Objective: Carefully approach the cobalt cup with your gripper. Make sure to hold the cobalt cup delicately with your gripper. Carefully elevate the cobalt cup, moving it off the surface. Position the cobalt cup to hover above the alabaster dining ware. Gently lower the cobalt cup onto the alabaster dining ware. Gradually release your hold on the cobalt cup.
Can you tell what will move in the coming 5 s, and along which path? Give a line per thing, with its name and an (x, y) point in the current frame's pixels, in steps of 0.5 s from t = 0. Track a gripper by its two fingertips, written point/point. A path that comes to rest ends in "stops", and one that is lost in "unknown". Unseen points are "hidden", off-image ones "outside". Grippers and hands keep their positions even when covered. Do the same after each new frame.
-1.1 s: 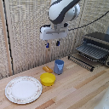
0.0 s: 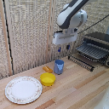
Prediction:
blue cup: (59, 67) (59, 67) (60, 67) (60, 67) (60, 67) (62, 67) (61, 63) (58, 51) (52, 43) (40, 49) (30, 61)
gripper: (68, 49)/(61, 51) (71, 56)/(64, 58) (72, 63)/(65, 64) (72, 65)/(64, 66) (71, 66)/(65, 68) (68, 67)/(67, 67) (66, 62)/(65, 62) (65, 49)/(64, 49) (57, 43)/(57, 43) (45, 48)/(45, 48) (33, 60)/(32, 60)

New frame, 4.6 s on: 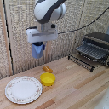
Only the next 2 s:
blue cup: (37, 50) (28, 64) (22, 75) (22, 80) (22, 83)
gripper: (43, 50)/(42, 50) (31, 63)/(30, 63) (28, 77)/(27, 77) (28, 82)/(27, 82) (30, 77)/(26, 78)

